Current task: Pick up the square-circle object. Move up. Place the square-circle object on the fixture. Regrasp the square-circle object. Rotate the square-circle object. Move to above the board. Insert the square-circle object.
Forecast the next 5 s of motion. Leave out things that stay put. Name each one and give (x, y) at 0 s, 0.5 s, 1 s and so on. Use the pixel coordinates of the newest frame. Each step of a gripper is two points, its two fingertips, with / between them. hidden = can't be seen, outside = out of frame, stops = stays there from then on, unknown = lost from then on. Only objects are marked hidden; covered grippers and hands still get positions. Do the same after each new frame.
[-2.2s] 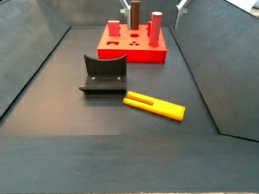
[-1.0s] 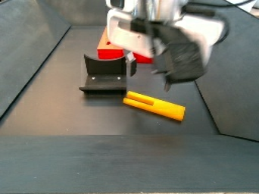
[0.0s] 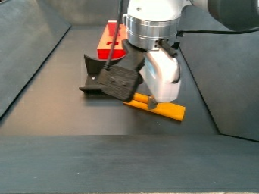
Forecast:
yellow two-pronged square-circle peg: (155, 107) (155, 107) (155, 107) (155, 107) (154, 109) (154, 109) (157, 91) (160, 73) (157, 53) (146, 34) (124, 26)
gripper: (139, 85)/(151, 106) (146, 92)/(151, 115) (153, 99)/(155, 124) (155, 106)/(156, 117) (155, 105)/(156, 116) (155, 106)/(156, 117) (157, 92)/(158, 103) (160, 73)/(161, 84) (166, 47)/(167, 57) (144, 33)/(149, 40) (123, 25)/(130, 30)

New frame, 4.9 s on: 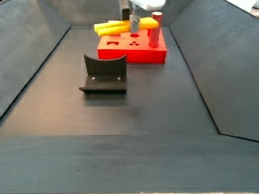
yellow two-pronged square-circle peg: (127, 26) (112, 27) (109, 24) (105, 22) (104, 23) (106, 38) (105, 57) (104, 62) stops
gripper: (126, 26)/(133, 32) (110, 25)/(120, 30) (97, 20)/(111, 25) (94, 17)/(110, 21) (95, 17)/(111, 18) (98, 33)/(113, 32) (99, 58)/(112, 58) (98, 62)/(111, 62) (88, 56)/(117, 56) (84, 32)/(116, 32) (92, 27)/(125, 27)

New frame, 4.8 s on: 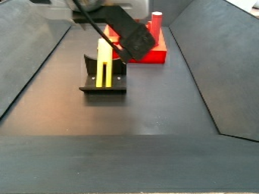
gripper: (85, 27)/(119, 27) (104, 27)/(137, 27) (124, 31)/(156, 32) (134, 37)/(159, 42) (136, 39)/(156, 45) (139, 40)/(152, 46) (141, 42)/(147, 44) (139, 42)/(141, 43) (130, 43)/(129, 44) (121, 43)/(119, 44) (114, 43)/(111, 44)

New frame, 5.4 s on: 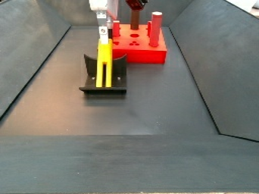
yellow two-pronged square-circle peg: (104, 62) (104, 55) (117, 41) (132, 34) (147, 27) (162, 19) (161, 20) (163, 21) stops
gripper: (110, 42)/(106, 44) (106, 42)/(104, 42) (119, 27)/(119, 25) (137, 8)/(138, 3) outside outside outside outside/(163, 0) outside/(161, 0) outside outside

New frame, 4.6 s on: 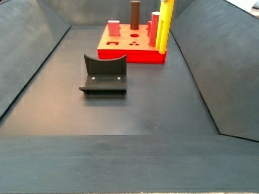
yellow two-pronged square-circle peg: (164, 21) (165, 21) (163, 38) (161, 49) (159, 56) stops
gripper: outside (176, 0)/(160, 0) (173, 24)/(157, 23) (169, 42)/(155, 42) (168, 45)/(154, 45) (174, 45)/(148, 45) (180, 34)/(146, 34) (184, 19)/(149, 19) (181, 18)/(151, 22) (176, 17)/(156, 24) (171, 16)/(162, 25)

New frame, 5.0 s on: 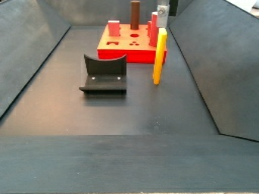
yellow two-pronged square-circle peg: (159, 56) (159, 56) (159, 56) (159, 56) (159, 56) (159, 56) (160, 55) (160, 54) (160, 53) (160, 38) (161, 20)
gripper: (171, 16)/(162, 25) (165, 15)/(169, 26) (159, 15)/(175, 26) (154, 16)/(181, 25) (151, 17)/(184, 24) (149, 18)/(185, 22) (149, 20)/(184, 21) (148, 41)/(180, 41) (154, 48)/(169, 48) (153, 27)/(170, 27) outside

